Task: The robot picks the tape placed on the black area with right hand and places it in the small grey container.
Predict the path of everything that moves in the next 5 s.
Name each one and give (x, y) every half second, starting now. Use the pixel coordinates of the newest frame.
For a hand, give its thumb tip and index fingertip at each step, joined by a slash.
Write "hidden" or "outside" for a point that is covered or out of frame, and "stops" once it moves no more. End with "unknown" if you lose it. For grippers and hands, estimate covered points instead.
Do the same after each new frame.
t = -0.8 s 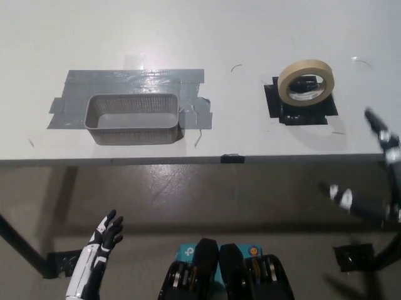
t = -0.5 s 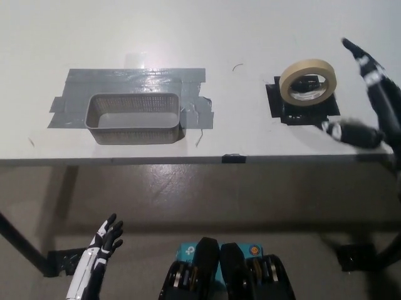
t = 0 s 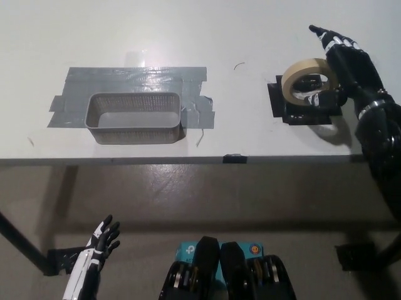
beige masking tape roll: (309, 82) (309, 82) (309, 82) (309, 82) (309, 82) (310, 81) (298, 37) (229, 17) (147, 44) (128, 80) (138, 106)
left white and black robot hand: (110, 231)/(111, 216) (109, 231)/(111, 217) (109, 232)/(110, 217) (108, 231)/(110, 217) (108, 228)/(110, 212) (108, 223)/(110, 206) (106, 220)/(108, 203) (105, 220)/(108, 203) (116, 220)/(120, 203) (127, 221)/(132, 204) (132, 219)/(135, 203)
right black robot hand: (306, 99)/(311, 28) (308, 102)/(308, 37) (308, 88)/(306, 21) (311, 86)/(308, 24) (313, 82)/(308, 47) (313, 78)/(308, 57) (306, 34)/(299, 23) (239, 14)/(228, 0) (156, 41)/(140, 4) (133, 78)/(118, 39) (140, 103)/(128, 70)

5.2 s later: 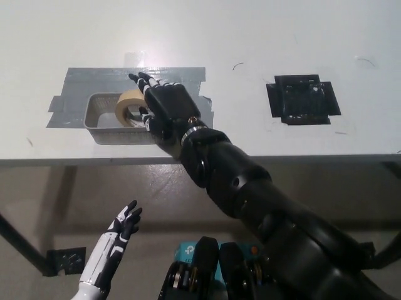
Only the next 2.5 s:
left white and black robot hand: (133, 217)/(135, 202) (136, 220)/(136, 201) (137, 222)/(135, 204) (138, 224)/(134, 201) (121, 213)/(127, 194) (113, 213)/(122, 196)
right black robot hand: (142, 109)/(130, 76) (136, 119)/(135, 72) (160, 104)/(155, 48) (206, 36)/(214, 0) (279, 156)/(286, 72) (283, 253)/(306, 184)

